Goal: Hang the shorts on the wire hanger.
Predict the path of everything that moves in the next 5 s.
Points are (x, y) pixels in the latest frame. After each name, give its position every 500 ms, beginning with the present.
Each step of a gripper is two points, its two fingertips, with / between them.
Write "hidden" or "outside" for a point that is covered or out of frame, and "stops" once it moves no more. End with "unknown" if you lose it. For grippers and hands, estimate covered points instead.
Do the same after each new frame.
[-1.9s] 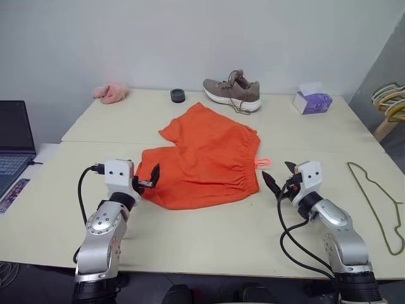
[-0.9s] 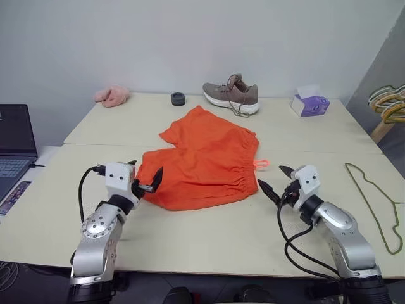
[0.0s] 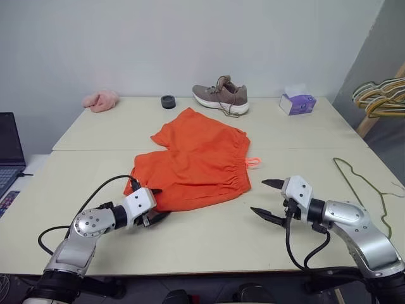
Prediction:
orange shorts: (193, 164) (191, 159) (189, 155) (190, 168) (197, 187) (208, 205) (217, 219) (216, 220) (215, 222) stops
green wire hanger: (369, 196) (365, 193) (361, 191) (361, 190) (361, 189) (359, 187) (358, 185) (356, 184) (355, 182) (350, 183) (340, 189)
left gripper: (163, 191)/(171, 212) (160, 185)/(166, 199) (158, 179)/(160, 186) (167, 206)/(171, 211) (179, 240)/(184, 246) (180, 264)/(181, 274) (183, 279)/(177, 300) (199, 239)/(198, 266) (215, 200)/(218, 232) (220, 185)/(225, 218) (219, 185)/(224, 217)
right gripper: (250, 207)/(261, 182) (241, 197)/(247, 182) (232, 188)/(233, 183) (243, 192)/(243, 189) (264, 210)/(264, 207) (281, 235)/(278, 226) (297, 262)/(288, 239) (326, 239)/(326, 224) (354, 216)/(363, 208) (368, 210)/(373, 208) (370, 209)/(373, 207)

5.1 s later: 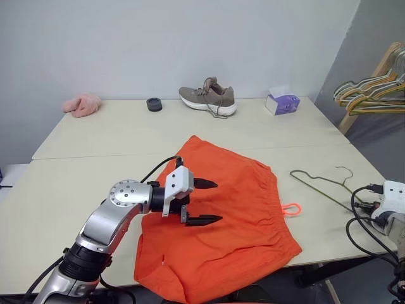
green wire hanger: (339, 190) (329, 174) (277, 156) (247, 154) (239, 156) (227, 173) (233, 184) (238, 197) (236, 199) (240, 202) (241, 202)
left gripper: (218, 186)/(223, 217) (205, 165)/(216, 188) (200, 163)/(212, 181) (208, 169)/(219, 187) (215, 184)/(220, 191) (211, 190)/(213, 192) (211, 201)/(212, 205) (206, 207)/(207, 210) (208, 217)/(208, 220) stops
right gripper: (371, 209)/(373, 207) (363, 189)/(365, 187) (307, 151)/(309, 148) (271, 138)/(273, 136) (261, 136)/(263, 134) (252, 164)/(264, 136) (264, 183)/(271, 153) (272, 211)/(268, 181) (268, 199)/(266, 172) (271, 220)/(266, 191) (266, 221)/(263, 210)

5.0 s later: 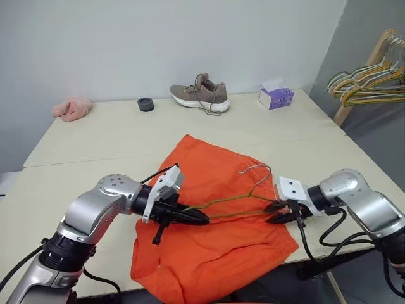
orange shorts: (213, 224) (213, 224) (215, 224) (215, 224) (213, 224) (211, 224) (210, 223) (209, 223) (206, 221) (206, 220) (207, 217)
green wire hanger: (241, 202) (244, 205) (247, 201) (283, 184) (323, 199) (330, 220) (332, 224) (332, 226) (313, 213) (306, 203) (292, 187)
left gripper: (210, 219)/(210, 222) (211, 216)/(211, 219) (212, 202)/(211, 229) (193, 180)/(199, 198) (199, 195)/(203, 216) (201, 197)/(204, 219) stops
right gripper: (266, 221)/(263, 210) (266, 224)/(266, 220) (270, 220)/(270, 217) (299, 215)/(299, 212) (328, 240)/(329, 238) (337, 265)/(337, 262) (340, 271)/(341, 269) (342, 275)/(342, 272) (320, 257)/(321, 255) (313, 248)/(314, 246) (293, 224)/(294, 222)

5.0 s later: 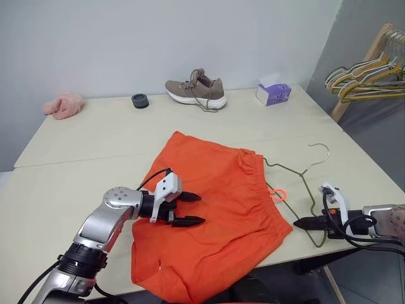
orange shorts: (207, 217) (206, 217) (206, 214) (204, 211) (199, 214) (193, 219) (189, 222) (189, 223) (188, 224) (193, 224) (203, 225)
green wire hanger: (292, 187) (286, 189) (281, 177) (271, 170) (253, 177) (240, 181) (232, 187) (231, 184) (229, 177) (229, 170) (229, 164)
left gripper: (202, 198)/(206, 220) (204, 195)/(208, 216) (202, 189)/(208, 210) (197, 163)/(204, 186) (196, 147)/(201, 175) (196, 160)/(202, 192) (197, 186)/(200, 195) (198, 193)/(200, 194) (198, 188)/(199, 190) (199, 185)/(200, 187) (200, 184)/(201, 186)
right gripper: (293, 224)/(294, 222) (289, 226)/(290, 224) (284, 213)/(284, 211) (280, 202)/(280, 200) (274, 203)/(274, 200) (268, 201)/(268, 198) (262, 197)/(263, 193) (283, 202)/(284, 183) (267, 216)/(278, 201) (262, 214)/(272, 205) (269, 204)/(274, 199)

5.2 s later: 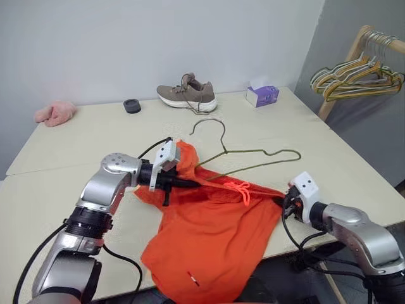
orange shorts: (207, 225) (212, 228) (213, 228) (212, 228) (213, 228) (215, 228) (217, 227) (215, 226) (215, 224) (217, 222) (218, 222)
green wire hanger: (229, 162) (222, 181) (216, 185) (212, 186) (210, 188) (209, 189) (208, 190) (207, 188) (210, 186) (218, 189) (219, 189)
left gripper: (200, 184)/(201, 186) (194, 194)/(195, 196) (188, 196)/(189, 198) (184, 196)/(185, 198) (181, 197)/(182, 199) (180, 198)/(181, 200) (179, 198)/(179, 200) (178, 196)/(179, 198) (182, 196)/(183, 198) (188, 200)/(189, 202) (190, 201)/(191, 203)
right gripper: (272, 199)/(274, 197) (276, 196)/(277, 194) (278, 198)/(279, 196) (278, 200)/(279, 198) (280, 203)/(282, 199) (283, 201)/(283, 195) (284, 201)/(283, 194) (277, 195)/(277, 189) (266, 187)/(265, 178) (257, 195)/(257, 178) (263, 208)/(266, 182)

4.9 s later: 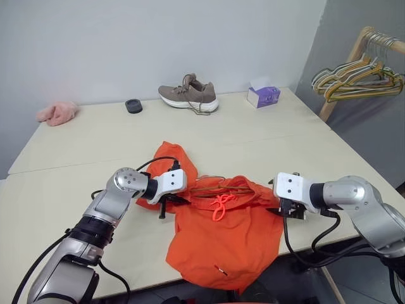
orange shorts: (218, 222) (219, 223) (220, 224) (225, 222) (243, 216) (303, 196) (360, 179) (393, 176) (395, 179) (397, 181) (392, 186)
green wire hanger: (219, 189) (220, 190) (223, 190) (232, 184) (265, 171) (339, 153) (399, 139) hidden hidden hidden hidden
left gripper: (190, 201)/(190, 203) (192, 203)/(193, 205) (193, 197)/(194, 203) (184, 169)/(191, 191) (182, 160)/(190, 179) (218, 151)/(227, 175) (253, 144)/(263, 172) (279, 140)/(288, 173) (287, 138)/(296, 172) (297, 139)/(304, 174) (293, 140)/(301, 174)
right gripper: (265, 209)/(268, 182) (263, 203)/(264, 187) (263, 200)/(261, 194) (267, 203)/(268, 200) (290, 206)/(292, 203) (345, 197)/(347, 194) (389, 189)/(390, 186) outside outside outside outside

